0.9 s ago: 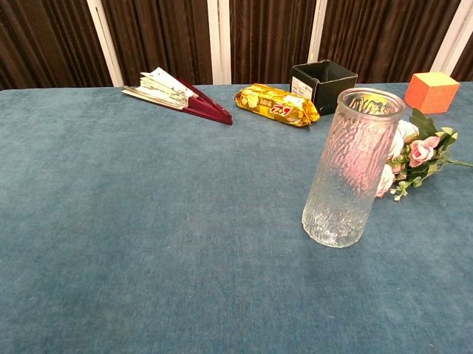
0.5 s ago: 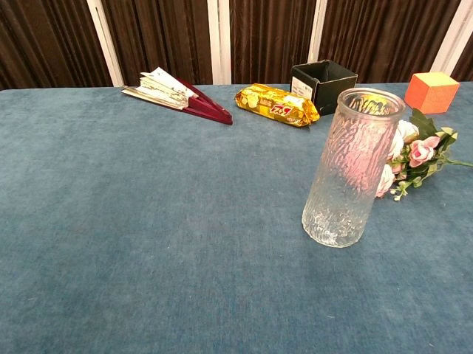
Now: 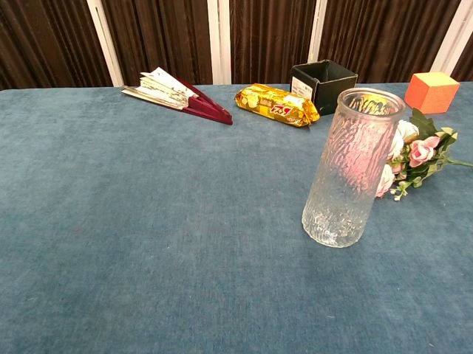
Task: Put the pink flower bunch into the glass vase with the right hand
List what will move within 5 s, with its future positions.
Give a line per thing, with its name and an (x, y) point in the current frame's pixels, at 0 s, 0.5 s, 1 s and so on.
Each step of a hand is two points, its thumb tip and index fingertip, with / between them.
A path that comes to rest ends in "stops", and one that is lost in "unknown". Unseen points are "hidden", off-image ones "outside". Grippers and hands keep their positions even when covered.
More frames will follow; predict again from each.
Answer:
pink flower bunch: (401, 153) (401, 153) (401, 153) (401, 153) (400, 153) (399, 145) (393, 85) (399, 27) (410, 6) (400, 7) (399, 13)
right robot hand: outside outside (456, 174)/(424, 114) (421, 174)/(392, 119) (399, 177)/(373, 127) (392, 161)/(370, 121) (382, 99)/(366, 59) (375, 56)/(364, 13) outside outside outside

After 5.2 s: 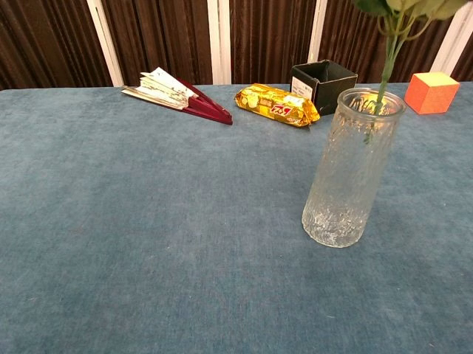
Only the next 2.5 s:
pink flower bunch: (401, 15) (403, 39) (384, 60) (380, 64) stops

